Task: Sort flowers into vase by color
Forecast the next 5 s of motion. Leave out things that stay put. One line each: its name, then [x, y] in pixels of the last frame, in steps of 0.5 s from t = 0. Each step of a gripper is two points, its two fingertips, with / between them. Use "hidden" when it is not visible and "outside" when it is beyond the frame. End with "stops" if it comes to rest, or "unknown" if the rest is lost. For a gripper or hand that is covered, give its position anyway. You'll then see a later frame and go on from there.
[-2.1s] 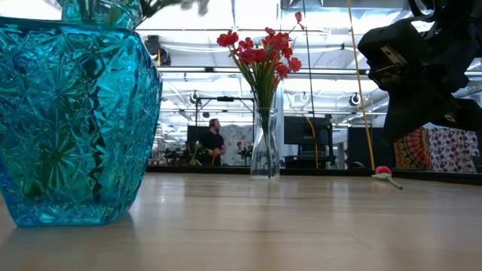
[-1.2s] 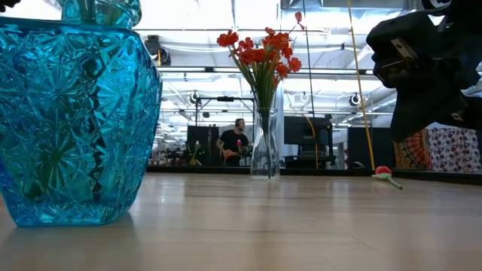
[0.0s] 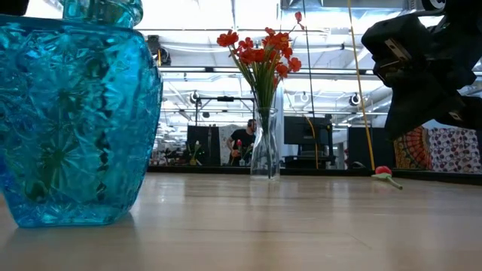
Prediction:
red tulip: [386, 177] [386, 177] [386, 177] [386, 177] [386, 177] [386, 177] [387, 177] [388, 177] [395, 175] [415, 177] [405, 153]
robot's left gripper: outside outside outside outside [86, 75]/[83, 67] [80, 104]/[81, 99] [86, 105]/[87, 100] [94, 97]/[96, 91] stops
robot's right gripper: [386, 138]/[386, 138] [387, 138]/[387, 138] [387, 138]/[387, 138] [386, 138]/[386, 138] [356, 120]/[356, 120] [382, 146]/[382, 146] [391, 154]/[398, 155] [381, 179]/[397, 179] [378, 183]/[379, 183] [432, 185]/[432, 185] [394, 172]/[395, 172]

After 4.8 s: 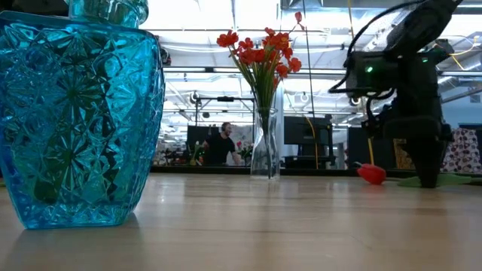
red tulip: [425, 178] [374, 115] [353, 78] [333, 41] [314, 43] [296, 55] [282, 72] [281, 85] stops
robot's left gripper: [93, 99]/[95, 93] [96, 99]/[98, 93] [104, 93]/[105, 87] [115, 86]/[117, 80] [116, 85]/[118, 79] [115, 85]/[117, 80] [115, 86]/[117, 80] [115, 86]/[117, 80] [97, 89]/[94, 84] [40, 81]/[20, 79] outside
robot's right gripper: [434, 195]/[434, 195] [338, 101]/[338, 102] [346, 40]/[346, 40] [329, 4]/[329, 4] outside [296, 11]/[296, 11] [279, 53]/[280, 55] [284, 63]/[286, 70] [312, 63]/[313, 74] [331, 89]/[337, 107] [350, 118]/[367, 139]

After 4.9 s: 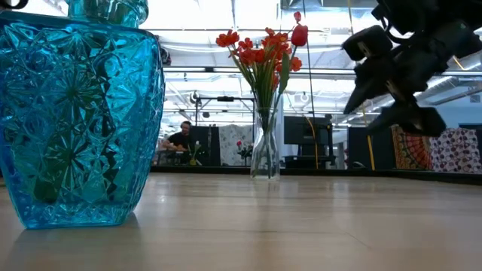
red tulip: hidden hidden hidden hidden hidden hidden [170, 140] [214, 70] [227, 23] [241, 22] [254, 30]
robot's left gripper: outside [20, 150]/[4, 155] outside outside outside [42, 161]/[42, 161] [124, 153]/[124, 153] [211, 88]/[211, 88] outside outside outside
robot's right gripper: [346, 113]/[361, 133] [352, 123]/[372, 145] [351, 117]/[370, 140] [350, 116]/[369, 139] [348, 115]/[366, 138] [348, 113]/[364, 136] [344, 108]/[357, 131] [344, 105]/[355, 128] [344, 105]/[353, 127] [342, 101]/[350, 123] [342, 100]/[349, 122]

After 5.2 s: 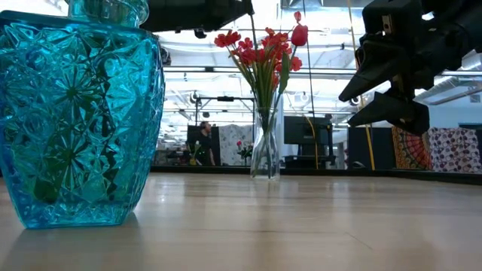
red tulip: [255, 33] [254, 30] [258, 50] [259, 68] [259, 76] stops
robot's left gripper: outside outside [259, 22]/[259, 22] [264, 54]/[266, 52] [260, 75]/[264, 71] [237, 57]/[240, 54] [194, 56]/[195, 53] [159, 43]/[157, 39] [130, 34]/[130, 34] [108, 15]/[108, 15] [113, 31]/[113, 31]
robot's right gripper: [342, 100]/[349, 122] [342, 100]/[349, 122] [342, 100]/[349, 122] [342, 100]/[349, 122] [342, 100]/[349, 122] [345, 104]/[351, 125] [348, 108]/[349, 120] [334, 89]/[334, 90] [327, 80]/[327, 80] [327, 80]/[327, 80] [322, 73]/[322, 73]

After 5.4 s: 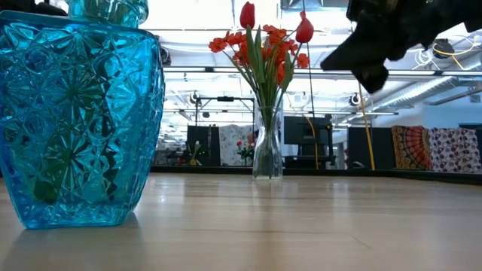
robot's right gripper: [322, 68]/[322, 68] [351, 49]/[351, 49] [368, 34]/[368, 34] [371, 54]/[371, 54] [368, 67]/[368, 67] stops

